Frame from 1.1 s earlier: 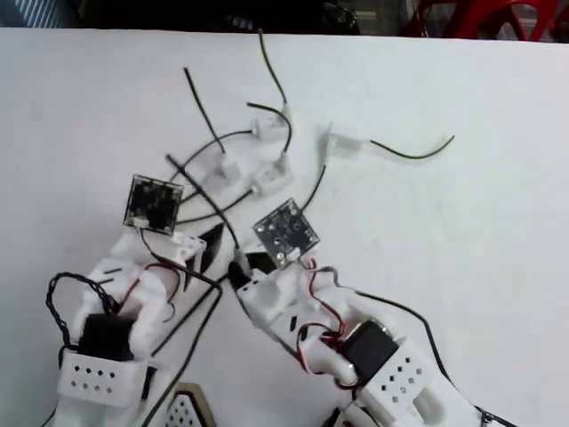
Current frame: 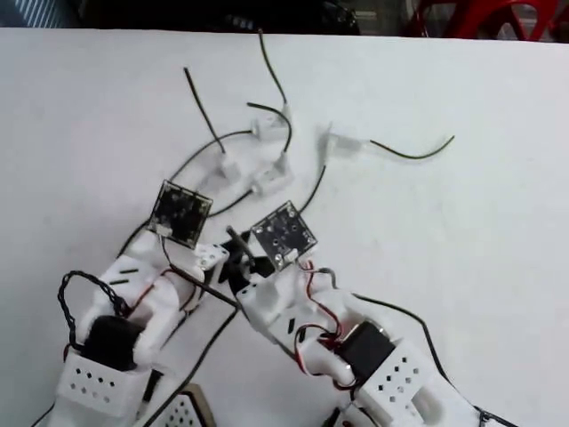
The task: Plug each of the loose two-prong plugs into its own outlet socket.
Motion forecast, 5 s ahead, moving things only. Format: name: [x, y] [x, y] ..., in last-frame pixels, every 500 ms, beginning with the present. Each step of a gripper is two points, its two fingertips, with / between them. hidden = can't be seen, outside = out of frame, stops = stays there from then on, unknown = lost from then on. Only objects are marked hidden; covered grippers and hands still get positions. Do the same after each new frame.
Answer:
white two-prong plug with wire: [251, 262] [274, 238] [275, 233] [273, 233] [269, 236] [266, 235] [263, 233] [267, 234] [267, 236] [266, 241] [265, 244]
left gripper: [205, 222]/[249, 232] [130, 208]/[179, 205] [130, 208]/[179, 205] [129, 208]/[179, 205] [130, 208]/[179, 205] [130, 208]/[179, 205] [130, 208]/[179, 205] [130, 208]/[179, 205] [130, 209]/[179, 205] [131, 209]/[180, 205] [125, 204]/[176, 201]
right gripper: [232, 268]/[246, 258] [259, 240]/[273, 235] [261, 237]/[276, 232] [260, 236]/[274, 230] [258, 237]/[272, 231] [255, 237]/[270, 230] [252, 236]/[267, 229] [257, 236]/[271, 229] [258, 238]/[272, 231] [257, 244]/[272, 236] [257, 247]/[271, 240]

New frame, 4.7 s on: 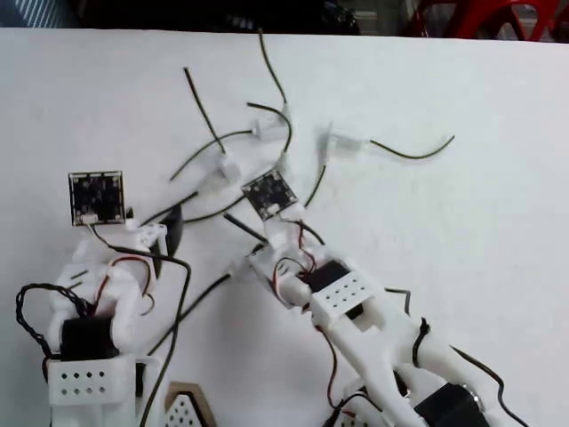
white two-prong plug with wire: [266, 244] [264, 244] [264, 244] [270, 220] [277, 205] [288, 224] [292, 235] [301, 250] [306, 257] [309, 262] [310, 265]
white outlet socket with wire: [241, 268] [241, 270] [241, 270] [246, 241] [252, 221] [255, 232] [257, 235] [263, 243] [265, 244] [268, 245] [272, 245]
left gripper: [131, 209]/[180, 205] [122, 201]/[173, 198] [132, 213]/[181, 210] [129, 214]/[177, 209] [122, 212]/[171, 207] [104, 206]/[148, 204] [106, 223]/[112, 223] [139, 250]/[146, 250] [149, 262]/[156, 263] [153, 267]/[160, 268] [153, 267]/[160, 268]
right gripper: [257, 246]/[271, 239] [258, 248]/[271, 241] [258, 248]/[271, 241] [263, 223]/[276, 216] [269, 202]/[282, 196] [283, 206]/[292, 201] [297, 238]/[305, 235] [297, 254]/[305, 251] [304, 264]/[312, 261] [342, 264]/[350, 262] [389, 264]/[397, 262]

